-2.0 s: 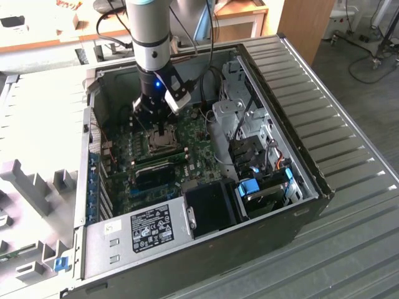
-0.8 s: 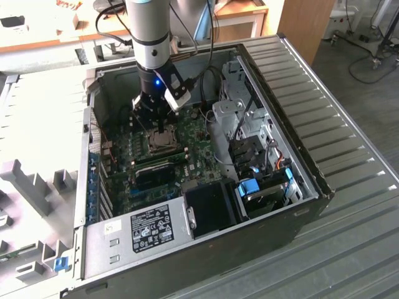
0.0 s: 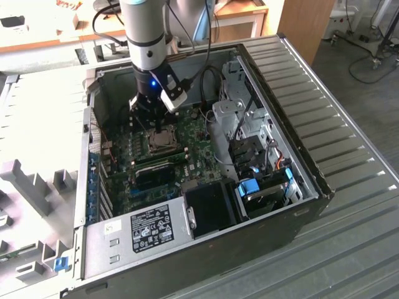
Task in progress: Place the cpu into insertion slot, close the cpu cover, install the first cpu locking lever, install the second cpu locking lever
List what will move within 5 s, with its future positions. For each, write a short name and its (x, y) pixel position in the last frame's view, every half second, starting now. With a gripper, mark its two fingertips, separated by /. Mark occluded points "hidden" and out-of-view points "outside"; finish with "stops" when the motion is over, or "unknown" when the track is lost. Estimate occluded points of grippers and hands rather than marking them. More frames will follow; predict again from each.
black robot gripper: (157, 133)/(160, 133) (155, 134)/(158, 133) (153, 134)/(156, 134) (152, 133)/(155, 132) (152, 129)/(155, 129) (152, 127)/(154, 126) (152, 125)/(154, 125) (151, 125)/(153, 124) (148, 125)/(150, 124) (146, 124)/(148, 123) (145, 122)/(147, 121)

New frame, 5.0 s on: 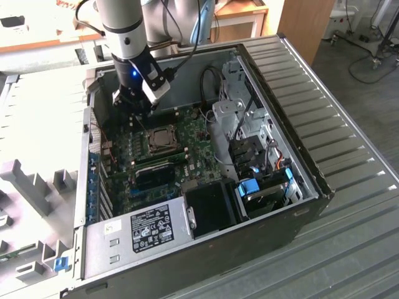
black robot gripper: (145, 122)/(147, 121) (143, 121)/(146, 121) (140, 122)/(143, 122) (138, 123)/(140, 122) (137, 124)/(140, 123) (135, 124)/(137, 124) (132, 125)/(134, 124) stops

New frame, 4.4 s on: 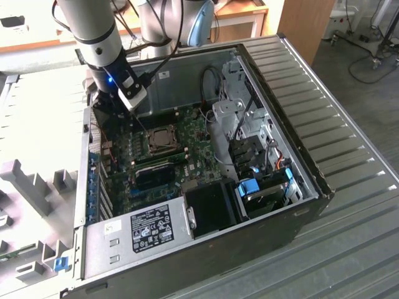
metal CPU locking lever: (142, 125) (142, 125) (142, 125) (142, 125) (142, 125) (142, 125) (142, 124) (144, 124) (145, 123) (150, 123) (154, 122)
black robot gripper: (129, 124)/(132, 123) (129, 124)/(132, 123) (129, 123)/(132, 123) (129, 123)/(132, 122) (129, 123)/(132, 122) (130, 121)/(133, 121) (133, 119)/(135, 119) (135, 117)/(138, 117) (138, 116)/(141, 115) (140, 116)/(143, 115) (143, 115)/(145, 115)

